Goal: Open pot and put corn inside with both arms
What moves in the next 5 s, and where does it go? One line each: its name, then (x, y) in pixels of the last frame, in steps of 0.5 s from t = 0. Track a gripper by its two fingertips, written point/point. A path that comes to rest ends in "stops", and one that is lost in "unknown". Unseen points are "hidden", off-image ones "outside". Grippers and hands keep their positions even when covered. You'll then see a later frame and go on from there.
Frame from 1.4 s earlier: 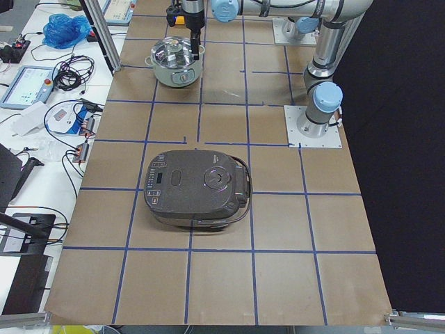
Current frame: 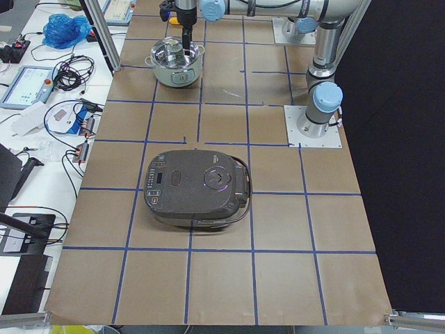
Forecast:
glass pot lid: (175, 52) (175, 52) (175, 52) (175, 52) (175, 52) (175, 51) (175, 52) (171, 59) (167, 66) (164, 74) (163, 86)
robot's left gripper: (188, 56)/(190, 43) (178, 43)/(181, 32) (174, 44)/(177, 32) (174, 46)/(177, 34) (173, 49)/(176, 37) (171, 50)/(174, 40) (172, 46)/(174, 40) (173, 35)/(174, 29) (164, 52)/(165, 45) (160, 74)/(161, 66) (160, 83)/(161, 75)

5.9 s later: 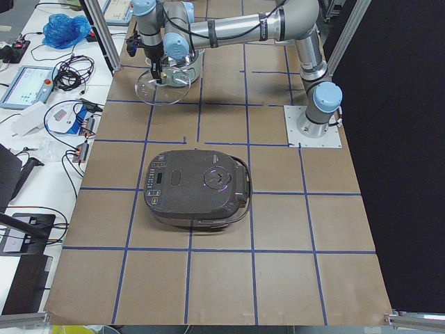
glass pot lid: (163, 86) (162, 88) (164, 95) (168, 111) (170, 119) stops
yellow corn cob: hidden hidden hidden (180, 21) (179, 17) (178, 22) (177, 37) (175, 52) (174, 61) stops
robot's left gripper: (160, 83)/(161, 75) (159, 85)/(160, 78) (161, 91)/(162, 84) (166, 110)/(167, 102) (165, 117)/(166, 109) (166, 115)/(167, 101) (186, 85)/(186, 71) (204, 70)/(204, 55) (206, 69)/(206, 55) (205, 68)/(206, 54) (199, 64)/(201, 51)
robot's right gripper: outside outside (176, 15)/(177, 7) (179, 26)/(180, 19) (180, 21)/(180, 17) (174, 22)/(174, 17) (169, 49)/(170, 44) (174, 62)/(174, 57) (177, 53)/(178, 42) (193, 2)/outside outside

